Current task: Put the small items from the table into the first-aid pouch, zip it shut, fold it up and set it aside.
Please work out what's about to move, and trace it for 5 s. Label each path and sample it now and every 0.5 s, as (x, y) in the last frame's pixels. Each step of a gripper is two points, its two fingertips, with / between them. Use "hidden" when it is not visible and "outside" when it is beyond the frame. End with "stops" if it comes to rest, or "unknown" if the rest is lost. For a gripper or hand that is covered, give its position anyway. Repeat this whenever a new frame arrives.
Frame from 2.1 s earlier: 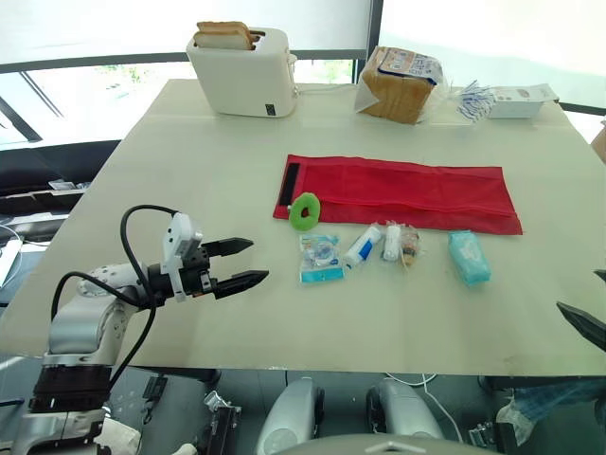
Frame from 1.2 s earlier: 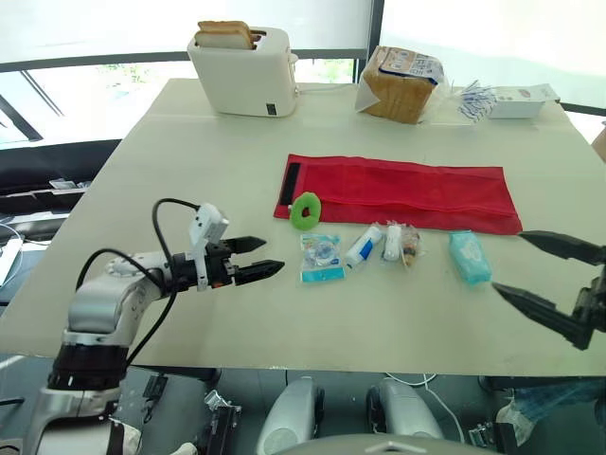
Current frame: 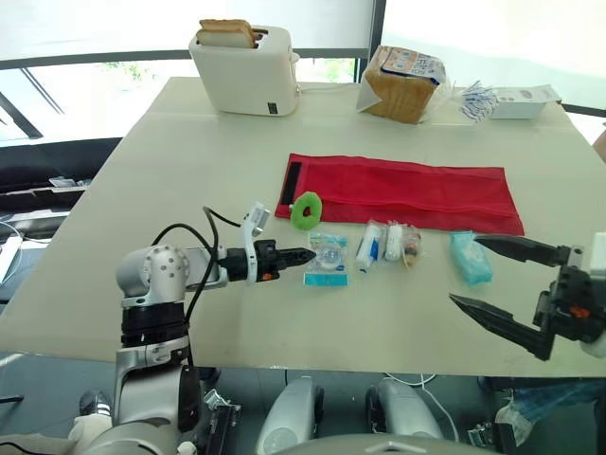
green tape ring: (305, 211) (305, 211) (305, 211) (305, 211) (305, 211) (298, 211) (295, 215) (292, 221) stops
clear packet with teal label: (327, 260) (338, 239) (353, 238) (377, 243) (428, 256) (430, 250) (427, 250) (426, 251) (425, 254) (424, 255) (420, 257)
left gripper: (316, 254)/(313, 256) (324, 234)/(322, 236) (338, 233)/(335, 235) (337, 210)/(340, 219) (329, 154)/(349, 177) (305, 166)/(321, 184) (297, 180)/(309, 202) (302, 196)/(313, 220) (304, 189)/(317, 207) (308, 187)/(322, 201) (317, 191)/(326, 200)
right gripper: (473, 239)/(449, 295) (390, 236)/(371, 258) (352, 242)/(345, 243) (378, 245)/(375, 247) (429, 258)/(425, 260) (431, 251)/(428, 253) (428, 251)/(425, 253) (427, 252)/(424, 254) (426, 254)/(423, 256) stops

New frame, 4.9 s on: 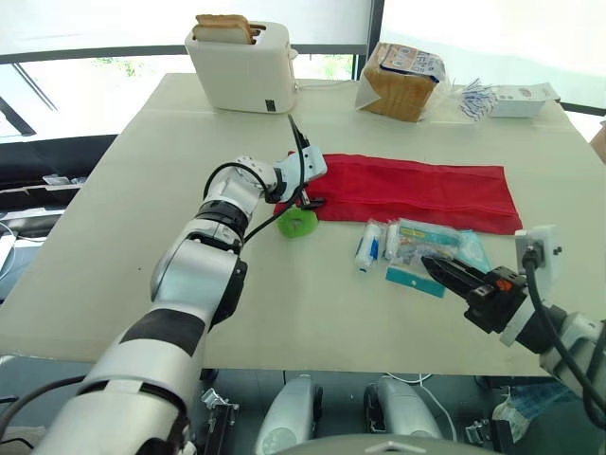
red first-aid pouch: (398, 193) (398, 191) (397, 194) (381, 189) (365, 186) (359, 185) stops
green tape ring: (297, 221) (296, 220) (298, 234) (292, 242) (282, 246) (274, 248) (270, 251) (268, 254) (270, 257) (274, 260) (275, 262)
clear packet with teal label: (422, 257) (413, 255) (365, 229) (335, 229) (321, 231) (312, 228) (306, 229) (300, 231) (301, 232) (305, 235) (307, 237)
white bandage roll with blue label: (368, 246) (368, 246) (364, 252) (357, 253) (347, 251) (334, 250) (328, 252) (325, 257) (324, 254) (325, 255) (328, 257)
clear bag of bandage supplies: (401, 245) (401, 245) (396, 245) (384, 243) (373, 241) (365, 241) (365, 243) (368, 248) (370, 251) stops
left gripper: (314, 191)/(326, 201) (327, 192)/(329, 195) (332, 202)/(332, 205) (328, 204)/(327, 207) (320, 208)/(319, 211) (314, 210)/(313, 213) (309, 214)/(308, 216) (306, 219)/(305, 222) (306, 219)/(305, 222) (311, 220)/(310, 223) (312, 221)/(311, 224)
right gripper: (423, 256)/(420, 258) (414, 254)/(411, 256) (367, 228)/(364, 230) (338, 226)/(336, 228) (322, 224)/(320, 227) (312, 218)/(311, 221) (306, 224)/(304, 227) (301, 236)/(299, 239) (308, 234)/(307, 236) (316, 231)/(314, 234) (316, 233)/(315, 235)

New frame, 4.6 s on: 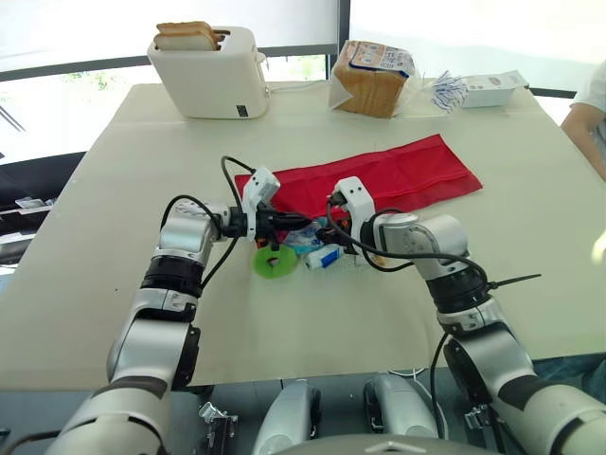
red first-aid pouch: (358, 189) (358, 190) (358, 191) (358, 192) (353, 192) (348, 192) (347, 191) (347, 192) (347, 192) (347, 192) (341, 190)
clear packet with teal label: (306, 235) (307, 237) (308, 239) (309, 241) (305, 240) (302, 240) (300, 239) (300, 235) (299, 229) (295, 227) (286, 224)
left gripper: (312, 220)/(311, 223) (312, 221)/(311, 224) (312, 223)/(311, 226) (312, 225)/(312, 227) (310, 226)/(309, 229) (307, 227)/(306, 230) (307, 227)/(306, 230) (307, 225)/(306, 227) (306, 220)/(305, 223) (305, 218)/(304, 221) (298, 217)/(297, 220)
right gripper: (317, 231)/(315, 234) (316, 233)/(314, 236) (315, 234)/(313, 237) (314, 236)/(312, 239) (316, 237)/(314, 240) (318, 238)/(316, 240) (312, 238)/(311, 241) (307, 234)/(305, 237) (303, 227)/(301, 230) (294, 231)/(292, 234) (284, 228)/(282, 231)

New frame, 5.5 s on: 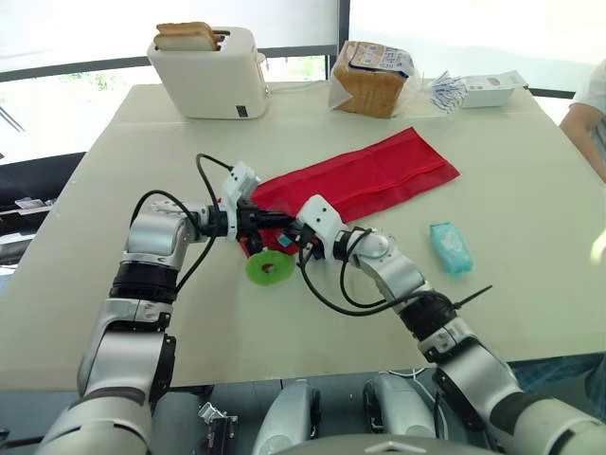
red first-aid pouch: (339, 191) (338, 191) (329, 191) (328, 189) (333, 193) (333, 193) (332, 191) (334, 191) (337, 192) (336, 196) (325, 200)
green tape ring: (270, 267) (266, 268) (261, 265) (264, 264) (263, 266) (265, 266) (266, 265) (271, 259) (273, 259) (264, 262) (249, 253)
clear packet with teal label: (281, 225) (280, 227) (272, 221) (272, 219) (272, 224) (272, 224) (269, 220) (269, 217) (272, 216) (269, 219) (248, 214)
white bandage roll with blue label: (320, 251) (320, 251) hidden hidden (319, 253) hidden hidden hidden hidden (334, 248) (338, 245)
left gripper: (296, 219)/(295, 222) (294, 223)/(294, 226) (288, 217)/(287, 220) (289, 216)/(288, 219) (289, 225)/(288, 227) (291, 223)/(290, 226) (289, 221)/(288, 224) (290, 220)/(289, 222) (293, 220)/(292, 223) (287, 225)/(287, 229) (268, 217)/(272, 225)
right gripper: (284, 228)/(282, 231) (292, 224)/(286, 234) (281, 222)/(273, 235) (282, 222)/(274, 234) (299, 223)/(289, 244) (280, 226)/(275, 237) (274, 227)/(270, 235) (269, 226)/(266, 233) (284, 224)/(278, 238) (348, 216)/(332, 246) (438, 210)/(414, 258)

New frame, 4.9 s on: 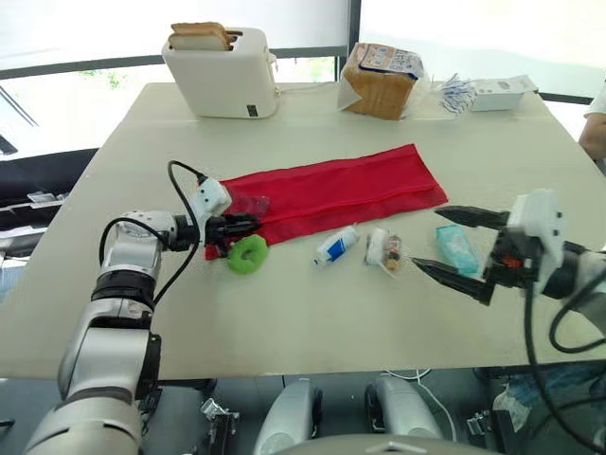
red first-aid pouch: (323, 201) (331, 197) (332, 193) (330, 191) (322, 198) (317, 200) (323, 202) (331, 205) (335, 207) (333, 208) (330, 208)
green tape ring: (247, 254) (256, 249) (260, 246) (259, 246) (245, 252) (236, 255) (243, 260) (253, 267) (259, 273) (253, 278) (247, 279)
white bandage roll with blue label: (337, 246) (344, 245) (347, 245) (347, 245) (343, 245) (342, 246) (347, 235) (354, 223) (358, 215) hidden (327, 217)
left gripper: (258, 219)/(260, 226) (309, 207)/(317, 221) (332, 197)/(340, 209) (338, 193)/(340, 198) (329, 202)/(329, 205) (323, 208)/(322, 211) (330, 207)/(329, 209) (340, 204)/(339, 207) (344, 205)/(343, 208) (339, 209)/(338, 212) (335, 210)/(334, 213)
right gripper: (435, 210)/(411, 259) (454, 206)/(426, 256) (463, 206)/(432, 255) (461, 207)/(429, 256) (413, 206)/(393, 254) (353, 217)/(350, 256) (345, 215)/(344, 244) (347, 209)/(344, 228) (338, 208)/(334, 220) (329, 214)/(325, 226) (334, 217)/(327, 230)

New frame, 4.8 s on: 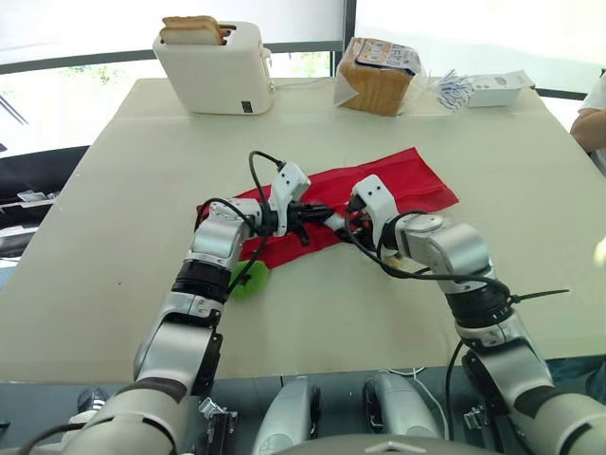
white bandage roll with blue label: (331, 220) (320, 213) (311, 207) (309, 205) (312, 207) (314, 209) stops
clear bag of bandage supplies: (384, 252) hidden hidden (384, 250) (388, 250) (391, 252) (393, 252) (397, 259) (401, 267) (401, 271) (400, 273)
right gripper: (341, 220)/(334, 233) (323, 212)/(317, 224) (338, 205)/(327, 220) (395, 223)/(372, 239) (399, 237)/(374, 255) (389, 238)/(367, 260) (384, 245)/(371, 258) (392, 256)/(380, 271) (400, 268)/(388, 284) (402, 272)/(390, 287) (402, 275)/(391, 288)

